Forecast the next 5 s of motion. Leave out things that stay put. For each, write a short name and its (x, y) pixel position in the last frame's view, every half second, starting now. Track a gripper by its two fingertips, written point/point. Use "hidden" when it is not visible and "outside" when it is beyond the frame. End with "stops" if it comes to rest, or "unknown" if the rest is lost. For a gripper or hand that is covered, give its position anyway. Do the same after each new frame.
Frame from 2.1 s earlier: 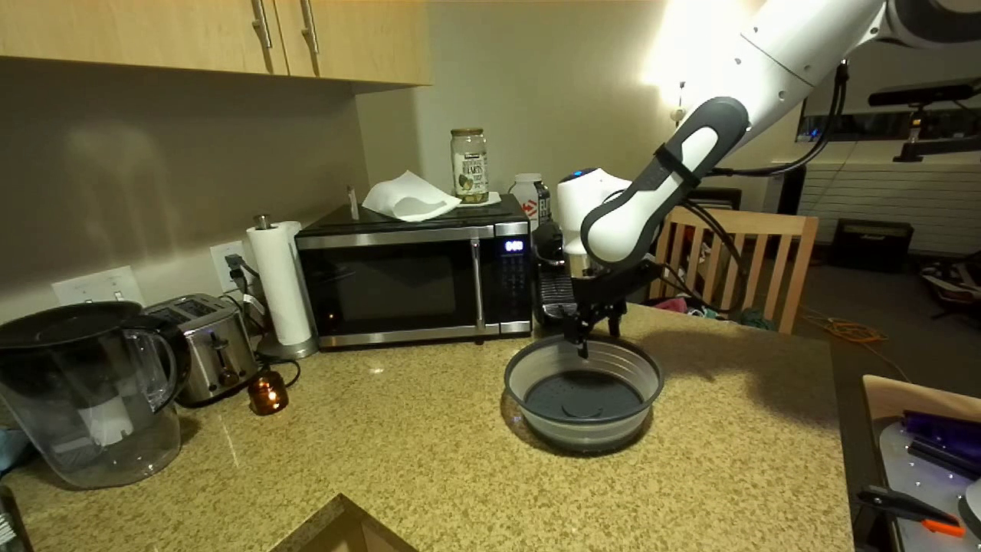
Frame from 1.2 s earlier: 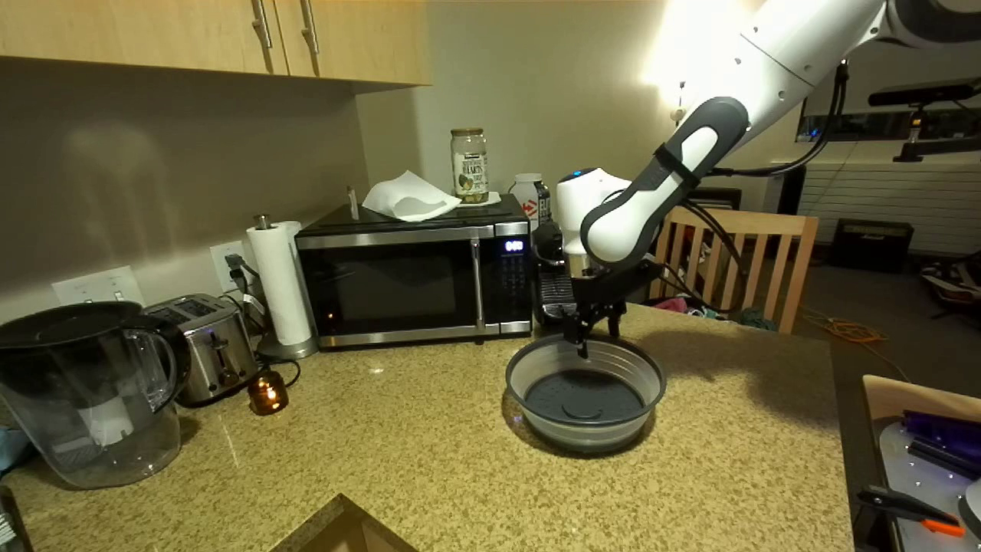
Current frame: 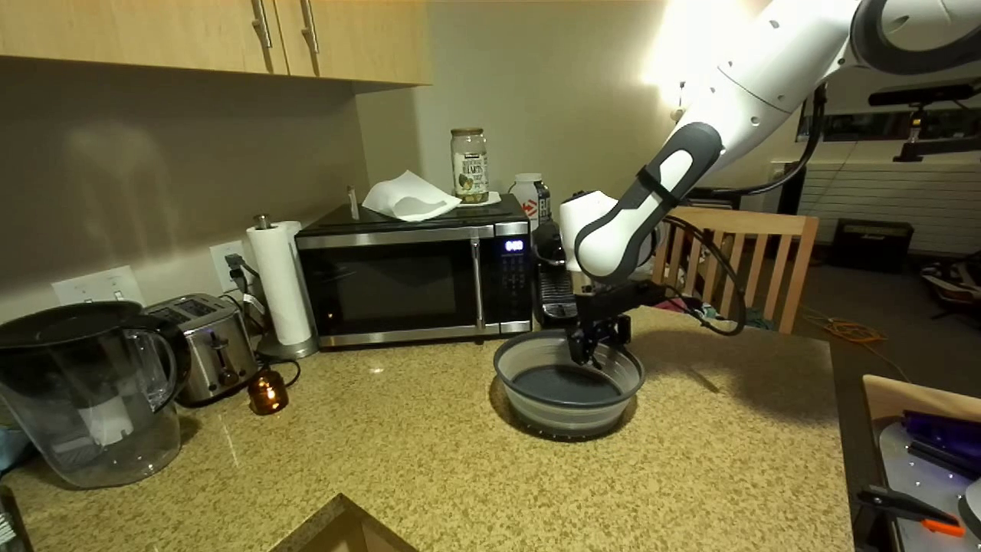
gray collapsible microwave cover: (569, 382) (563, 375) (565, 365) (570, 354) (573, 345) (576, 338) (586, 332) (596, 326) (612, 318) (625, 299) (625, 296)
gripper: (614, 365)/(600, 372) (608, 372)/(607, 372) (613, 362)/(611, 363) (618, 347)/(617, 348) (623, 334)/(622, 334) (622, 308)/(621, 309) (632, 291)/(630, 292) (638, 284)/(637, 285) (641, 272)/(640, 273) (645, 245)/(644, 246) (646, 240)/(645, 241)

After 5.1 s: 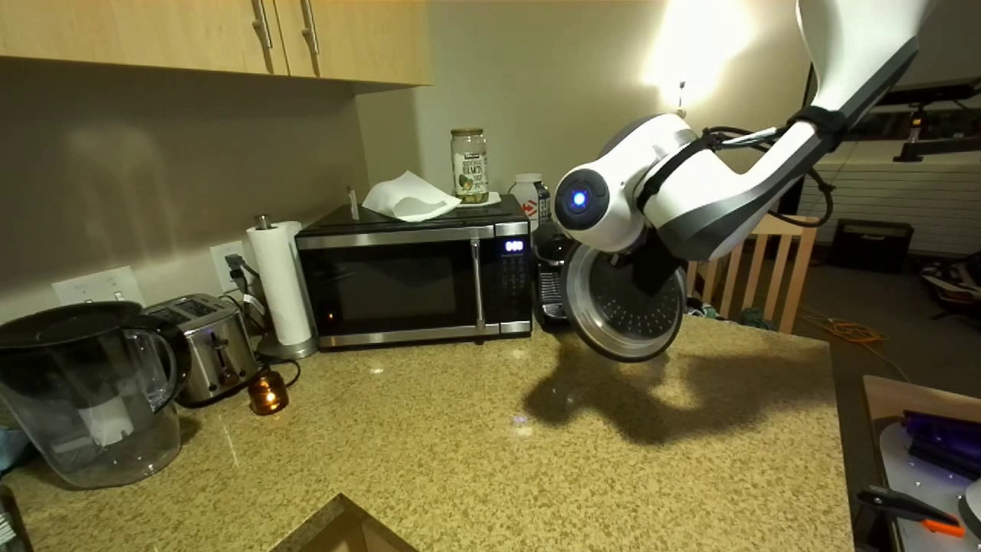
gray collapsible microwave cover: (625, 296) (624, 288) (620, 273) (618, 277) (617, 302) (614, 304) (607, 304) (596, 303) (592, 308) (594, 331) (596, 349)
gripper: (646, 240)/(644, 241) (644, 239)/(643, 240) (642, 220)/(641, 221) (633, 219)/(632, 220) (628, 264)/(627, 265) (630, 261)/(629, 263) (626, 266)/(625, 267) (617, 269)/(616, 270) (613, 282)/(612, 283) (620, 338)/(619, 340) (627, 370)/(625, 372)

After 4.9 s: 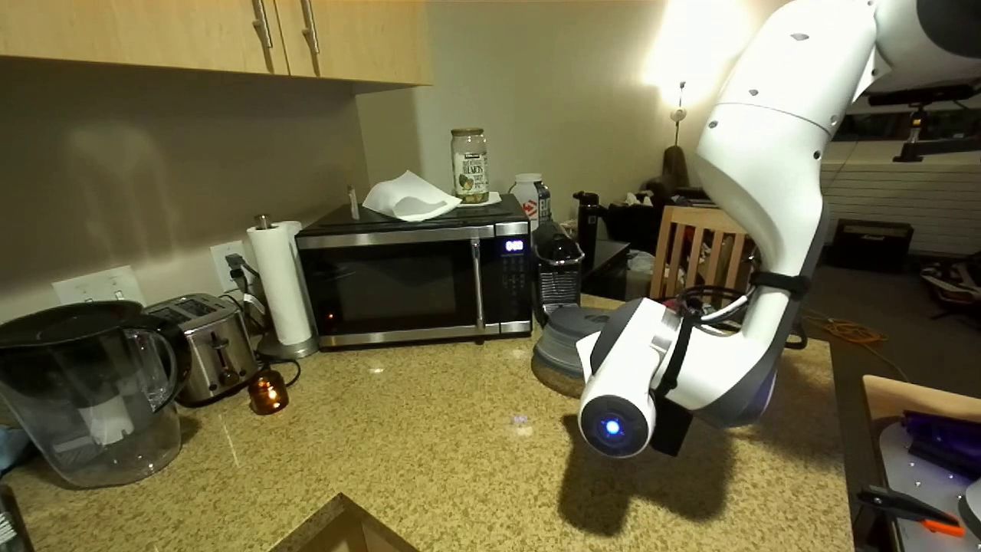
gripper: (625, 364)/(623, 367) (633, 368)/(627, 382) (633, 363)/(623, 385) (631, 361)/(612, 402) (618, 364)/(593, 404) (626, 339)/(599, 375) (645, 327)/(615, 360) (656, 301)/(622, 332) (658, 280)/(623, 310) (659, 267)/(626, 297) (660, 255)/(628, 285)

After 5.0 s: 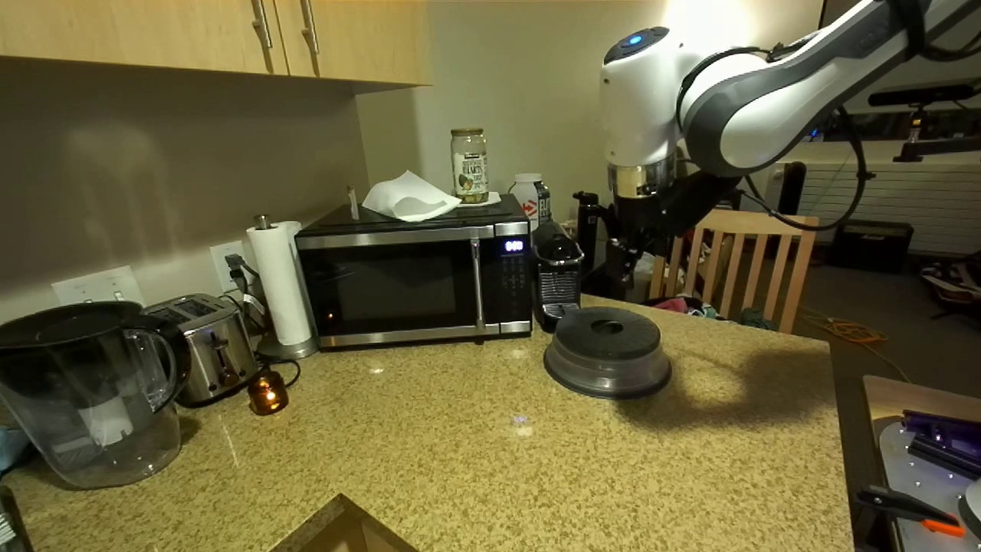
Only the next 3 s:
gripper: (660, 255)/(628, 285) (660, 255)/(628, 285) (659, 245)/(625, 273) (665, 223)/(630, 246) (683, 216)/(648, 237) (684, 216)/(649, 238) unknown

